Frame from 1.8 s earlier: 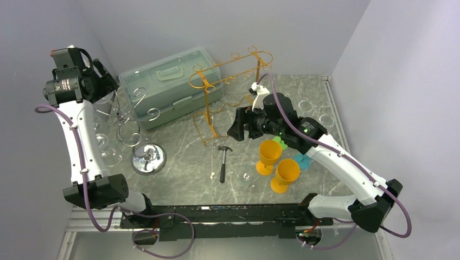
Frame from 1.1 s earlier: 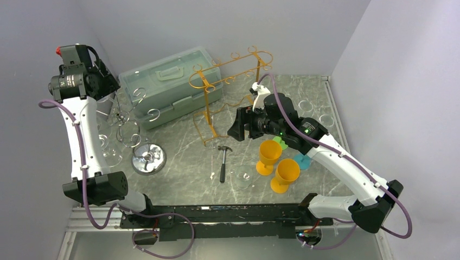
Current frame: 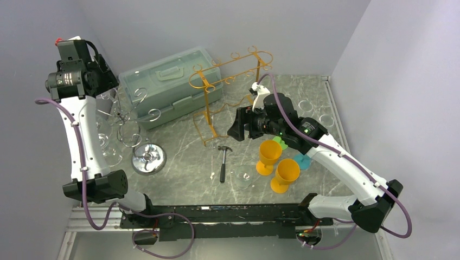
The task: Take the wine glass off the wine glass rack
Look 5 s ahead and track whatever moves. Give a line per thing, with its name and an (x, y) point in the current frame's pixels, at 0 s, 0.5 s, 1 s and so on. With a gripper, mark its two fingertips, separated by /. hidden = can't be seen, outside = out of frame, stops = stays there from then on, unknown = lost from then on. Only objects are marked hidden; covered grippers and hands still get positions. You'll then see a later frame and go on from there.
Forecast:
clear wine glass: (110, 112) (112, 111) (115, 109) (116, 111) (116, 117) (114, 118) (112, 113) (112, 102) (113, 89) (130, 74) (145, 72)
robot's left gripper: (93, 93)/(112, 84) (96, 91)/(116, 84) (99, 86)/(119, 81) (101, 88)/(121, 83) (98, 94)/(119, 89) (91, 98)/(112, 92) (85, 94)/(106, 87) (80, 83)/(100, 76) (80, 64)/(101, 57) (98, 50)/(118, 44) (117, 49)/(135, 42)
robot's right gripper: (228, 132)/(244, 127) (228, 132)/(244, 127) (227, 132)/(243, 127) (227, 132)/(242, 127) (226, 132)/(242, 127) (226, 132)/(241, 127) (225, 131)/(241, 126) (225, 129)/(240, 124) (225, 129)/(240, 124) (225, 125)/(241, 121) (225, 121)/(242, 117)

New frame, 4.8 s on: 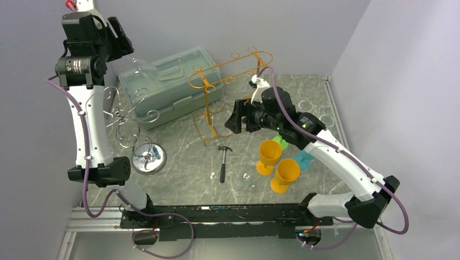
clear wine glass: (141, 68) (151, 77) (161, 87) (173, 96) (187, 105) (196, 110) (198, 112) (202, 114) (209, 111) (225, 94) (245, 71)
robot's left gripper: (111, 49)/(130, 42) (119, 52)/(138, 45) (121, 63)/(140, 56) (140, 76)/(158, 71) (163, 88)/(180, 85) (174, 93)/(191, 91) (177, 94)/(194, 92) (169, 88)/(190, 85) (165, 78)/(185, 78) (165, 76)/(185, 83) (182, 78)/(198, 85)
robot's right gripper: (226, 124)/(242, 120) (223, 109)/(239, 105) (204, 103)/(223, 92) (195, 105)/(213, 90) (182, 112)/(198, 94) (180, 108)/(191, 95) (184, 105)/(185, 104) (185, 106)/(186, 105) (191, 92)/(192, 91) (215, 71)/(216, 71) (249, 40)/(250, 41)

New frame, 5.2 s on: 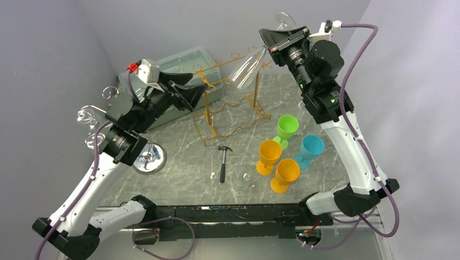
clear wine glass: (255, 60) (254, 57) (251, 61) (250, 64) (252, 64) (250, 62) (244, 58) (227, 62) (205, 90) (197, 126) (199, 146)
robot's left gripper: (193, 75)/(207, 84) (213, 70)/(226, 80) (216, 66)/(228, 75) (223, 68)/(229, 72) (229, 69)/(230, 69) (231, 68)/(231, 68) (225, 64)/(225, 64) (204, 63)/(204, 63) (184, 96)/(184, 96) (185, 127)/(185, 127) (187, 142)/(187, 142)
robot's right gripper: (262, 31)/(262, 32) (263, 31)/(264, 33) (259, 36)/(259, 38) (256, 43)/(256, 45) (260, 42)/(259, 44) (261, 45)/(260, 50) (261, 49)/(261, 61) (272, 66)/(278, 80) (274, 80)/(290, 91) (271, 87)/(290, 96) (269, 91)/(289, 98)

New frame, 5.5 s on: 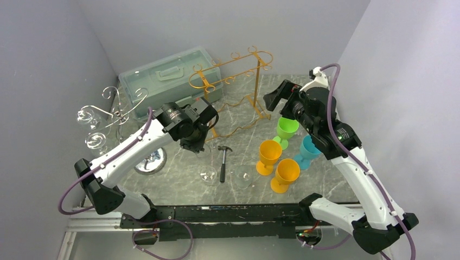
robot's left gripper: (197, 151)/(197, 151) (200, 153)/(201, 153) (197, 150)/(205, 152) (192, 135)/(206, 138) (157, 106)/(182, 106) (116, 101)/(147, 92) (85, 92)/(117, 81) (60, 104)/(88, 88) (58, 118)/(83, 98) (67, 123)/(90, 104) (71, 125)/(92, 106)
robot's right gripper: (265, 96)/(286, 102) (264, 98)/(285, 104) (263, 98)/(284, 104) (263, 98)/(284, 104) (259, 98)/(280, 102) (253, 97)/(274, 99) (252, 94)/(274, 96) (243, 100)/(263, 100) (233, 111)/(255, 109) (239, 112)/(262, 111) (239, 112)/(262, 111)

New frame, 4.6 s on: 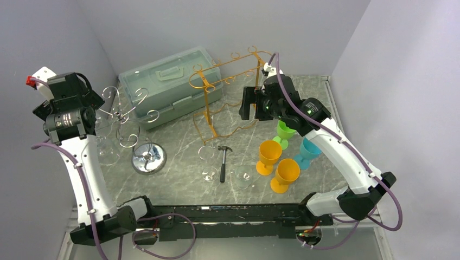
robot's left gripper: (67, 123)/(89, 103) (72, 125)/(92, 107) (75, 126)/(93, 110) (76, 122)/(90, 111) (74, 120)/(88, 109) (73, 119)/(87, 109) (71, 116)/(86, 106) (72, 115)/(86, 105) (72, 113)/(87, 104) stops

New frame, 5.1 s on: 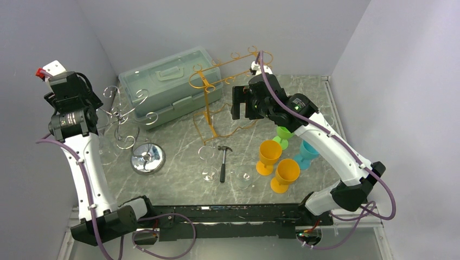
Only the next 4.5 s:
clear wine glass: (93, 122) (93, 122) (93, 122) (94, 123) (94, 126) (93, 130) (89, 132) hidden hidden hidden
robot's left gripper: (74, 110)/(89, 101) (77, 109)/(92, 100) (78, 109)/(94, 100) (81, 111)/(96, 103) (82, 114)/(98, 106) (80, 120)/(96, 112) (73, 126)/(89, 117) (66, 127)/(82, 117) (55, 119)/(73, 109) (47, 112)/(65, 102)

